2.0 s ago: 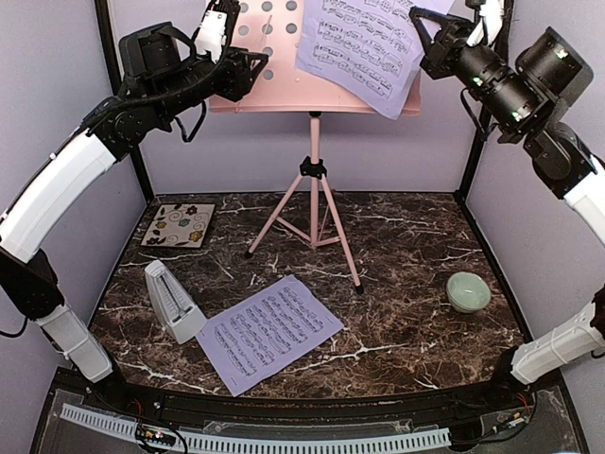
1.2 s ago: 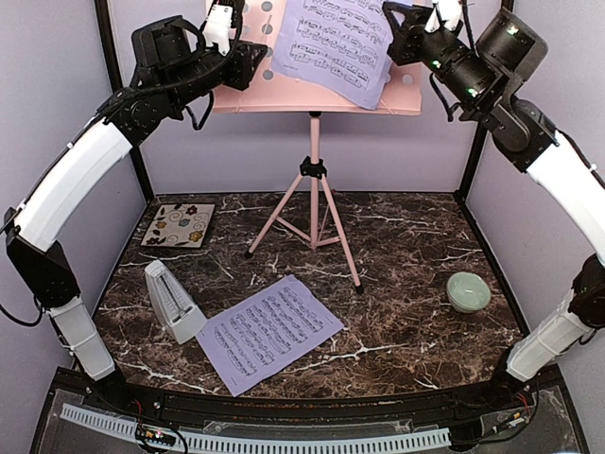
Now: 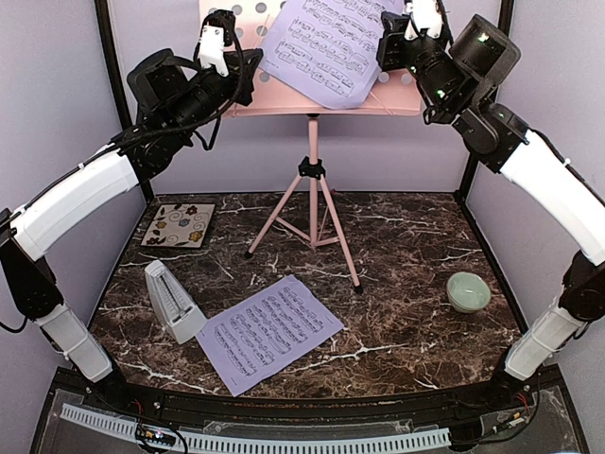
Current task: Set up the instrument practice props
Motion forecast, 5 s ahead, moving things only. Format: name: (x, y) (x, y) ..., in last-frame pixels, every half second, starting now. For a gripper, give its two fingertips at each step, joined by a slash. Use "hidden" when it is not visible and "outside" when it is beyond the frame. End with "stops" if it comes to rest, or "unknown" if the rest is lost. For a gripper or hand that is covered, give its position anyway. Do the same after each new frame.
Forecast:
lavender sheet music page: (329, 45) (303, 48) (279, 50) (269, 51) (264, 52) stops
robot's left gripper: (258, 53)/(259, 53) (267, 55)/(268, 56) (270, 57)/(271, 57) (271, 57)/(272, 58) (271, 57)/(272, 58) (268, 58)/(277, 63) (256, 50)/(281, 63) (227, 44)/(261, 57) (199, 69)/(232, 79) (227, 216)/(249, 238) (247, 309)/(265, 334)
robot's right gripper: (384, 16)/(384, 16) (342, 18)/(342, 18) (312, 14)/(312, 14) (300, 14)/(301, 12) (291, 18)/(294, 14) (285, 21)/(297, 9) (286, 23)/(306, 5) (291, 23)/outside (330, 27)/(378, 6) (341, 137)/(371, 116) (343, 240)/(365, 221)

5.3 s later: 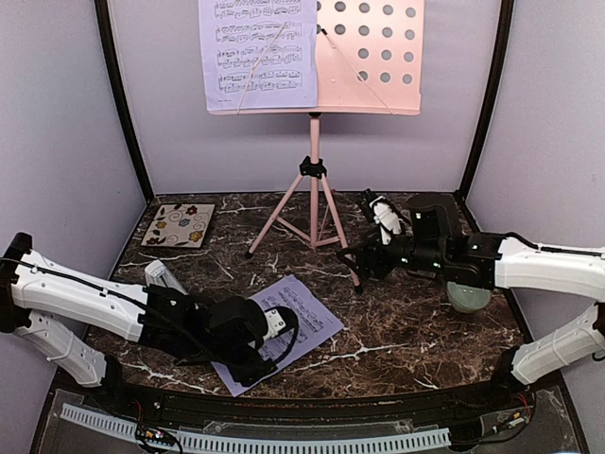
lavender sheet music page: (268, 332) (268, 332) (268, 332) (269, 329) (274, 330) (292, 349) (299, 354) (304, 325) (308, 331) (311, 336) (322, 287)
robot's left gripper: (258, 341)/(275, 369) (275, 348)/(290, 376) (279, 345)/(290, 367) (272, 347)/(276, 354) (284, 351)/(284, 352) (278, 359)/(278, 359) (285, 358)/(285, 358) (280, 332)/(280, 332) (287, 342)/(287, 342) (289, 346)/(289, 346) (273, 331)/(274, 347)
robot's right gripper: (338, 255)/(360, 238) (334, 261)/(355, 245) (336, 258)/(358, 243) (338, 256)/(360, 241) (343, 250)/(365, 235) (352, 246)/(372, 235) (347, 288)/(361, 284) (346, 295)/(353, 298) (341, 288)/(338, 291) (333, 292)/(331, 293) (338, 257)/(338, 257)

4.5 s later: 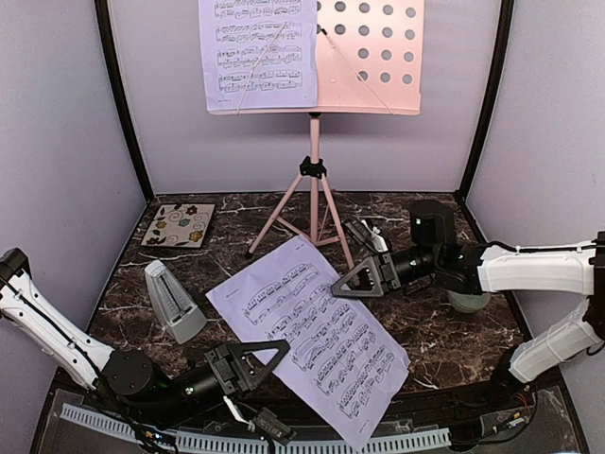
lavender sheet music page: (311, 336) (322, 287) (338, 233) (340, 225) (336, 219) (333, 212) (314, 185) (287, 132) (267, 87) (273, 71) (281, 51)
robot's left gripper: (289, 346)/(289, 346) (273, 331)/(274, 347) (242, 256)/(267, 292) (267, 262)/(281, 291) (294, 252)/(304, 275) (298, 248)/(298, 248) (280, 212)/(281, 212) (263, 149)/(263, 149) (234, 98)/(235, 98) (245, 88)/(245, 88) (232, 58)/(233, 58)
robot's right gripper: (333, 292)/(331, 293) (338, 257)/(338, 257) (367, 220)/(367, 219) (378, 211)/(378, 211) (381, 207)/(381, 207) (382, 203)/(382, 201) (384, 190)/(397, 177) (392, 117)/(415, 115) (361, 68)/(388, 66) (346, 65)/(366, 61) (342, 71)/(348, 69)

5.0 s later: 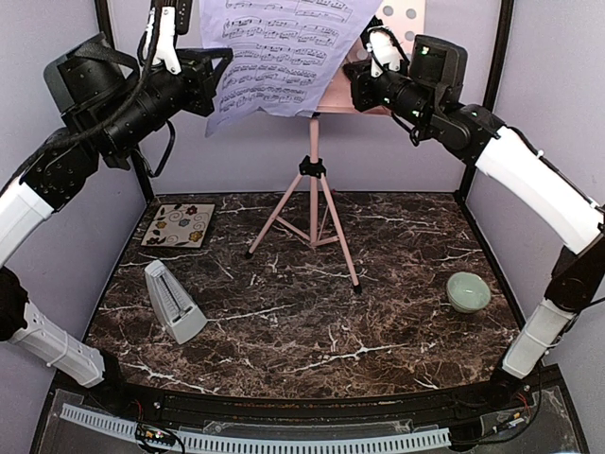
lavender sheet music page: (282, 49) (255, 44) (272, 40) (292, 38) (294, 32) (321, 36) (341, 43) (344, 51) (347, 53) (357, 52) (354, 53)
robot's left gripper: (229, 52)/(230, 52) (213, 33)/(213, 33) (231, 14)/(231, 14) (228, 20)/(229, 20) (233, 9)/(233, 8) (289, 11)/(289, 11) (306, 26)/(306, 26) (307, 29)/(309, 29) (315, 33)/(315, 33) (319, 30)/(319, 30) (315, 33)/(327, 35)
robot's right gripper: (345, 69)/(348, 68) (347, 64)/(349, 63) (347, 63)/(348, 62) (348, 62)/(349, 62) (347, 63)/(348, 62) (344, 64)/(345, 63) (342, 64)/(343, 63) (341, 64)/(342, 64) (340, 64)/(341, 64) (340, 64)/(341, 64) (333, 67)/(345, 60)

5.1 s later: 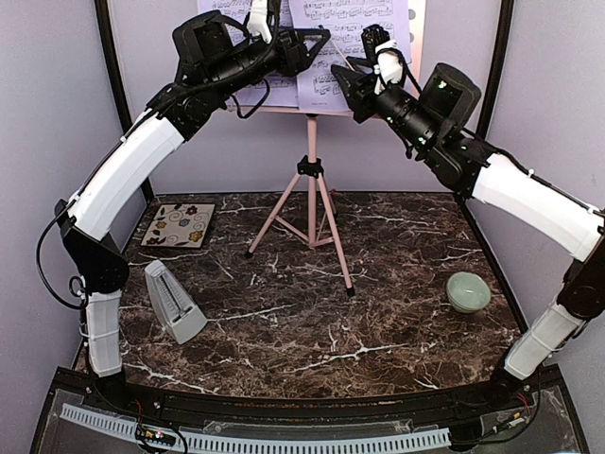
white metronome: (175, 303) (175, 303) (175, 303) (175, 303) (175, 303) (175, 303) (175, 303) (175, 303) (181, 304) (232, 301) (278, 295)
robot's left gripper: (313, 33)/(329, 35) (298, 29)/(316, 32) (303, 30)/(307, 31) (304, 37)/(319, 39) (227, 47)/(259, 48) (155, 191)/(191, 191) (134, 273)/(170, 268) (145, 289)/(180, 276) (151, 293)/(174, 282) (214, 282)/(241, 275) (265, 280)/(296, 277)
robot's right gripper: (331, 69)/(345, 61) (338, 73)/(354, 64) (361, 70)/(378, 62) (367, 73)/(391, 63) (360, 92)/(395, 76) (349, 155)/(378, 133) (342, 190)/(368, 168) (339, 194)/(364, 171) (338, 199)/(363, 177) (342, 207)/(368, 184) (354, 219)/(381, 197)

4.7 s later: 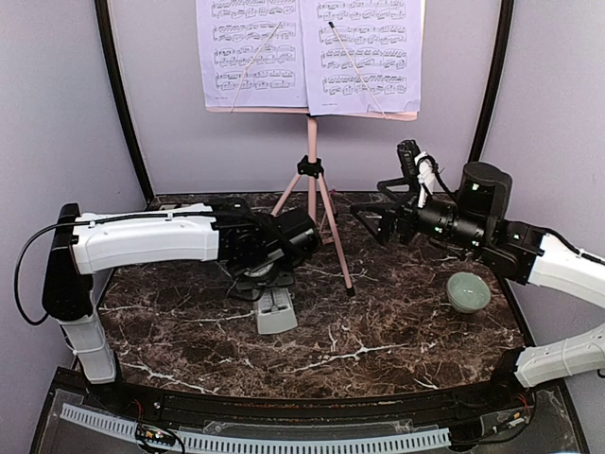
white metronome: (273, 296) (283, 293) (284, 293) (284, 293) (288, 295) (300, 300) (313, 313) (321, 325) stops
robot's left gripper: (256, 280)/(283, 276) (268, 276)/(313, 275) (220, 258)/(254, 258) (218, 273)/(248, 276) (207, 269)/(235, 269) (222, 279)/(244, 286) (260, 307)/(268, 338) (269, 299)/(269, 352) (284, 314)/(283, 368) (285, 312)/(286, 360) (285, 316)/(286, 353)
robot's right gripper: (351, 209)/(377, 187) (352, 230)/(377, 205) (318, 259)/(329, 226) (285, 274)/(285, 243) (275, 293)/(272, 269) (290, 299)/(287, 276) (319, 285)/(311, 248) (328, 334)/(314, 293) stops

